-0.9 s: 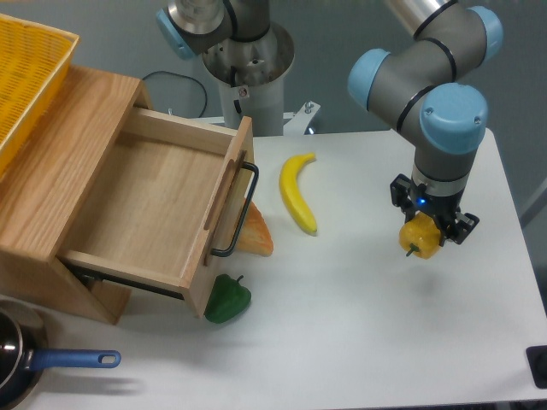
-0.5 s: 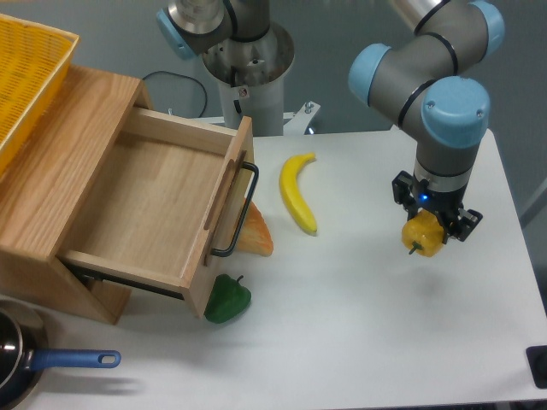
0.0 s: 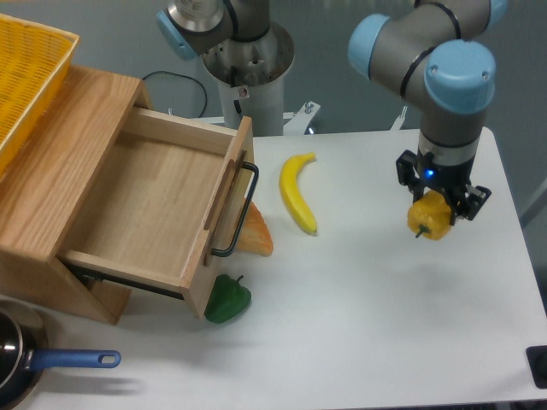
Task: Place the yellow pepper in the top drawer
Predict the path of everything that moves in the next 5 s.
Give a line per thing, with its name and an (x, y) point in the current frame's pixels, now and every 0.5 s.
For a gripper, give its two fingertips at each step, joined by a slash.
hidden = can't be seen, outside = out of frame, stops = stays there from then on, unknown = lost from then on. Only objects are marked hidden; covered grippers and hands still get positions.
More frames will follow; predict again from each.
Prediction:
yellow bell pepper: (430, 215) (407, 180) (366, 148) (326, 126) (284, 123) (225, 136) (172, 156) (155, 174) (153, 187) (156, 197) (161, 201)
gripper: (446, 224)/(433, 217) (422, 189)/(409, 182) (380, 155)/(367, 148) (336, 128)/(322, 122) (299, 133)/(285, 127) (236, 141)/(222, 135) (182, 166)/(167, 159) (160, 188)/(145, 180) (159, 199)/(145, 191) (170, 208)/(155, 200) (174, 213)/(159, 205)

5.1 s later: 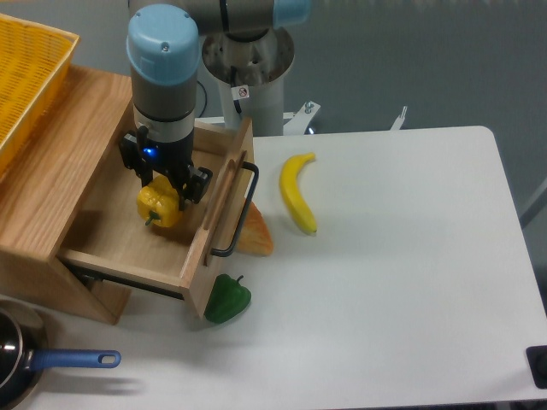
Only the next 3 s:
gripper: (175, 212)/(160, 205) (184, 214)/(154, 199) (192, 215)/(152, 195) (193, 206)/(147, 184) (200, 181)/(151, 160) (251, 159)/(197, 144) (336, 156)/(283, 139)

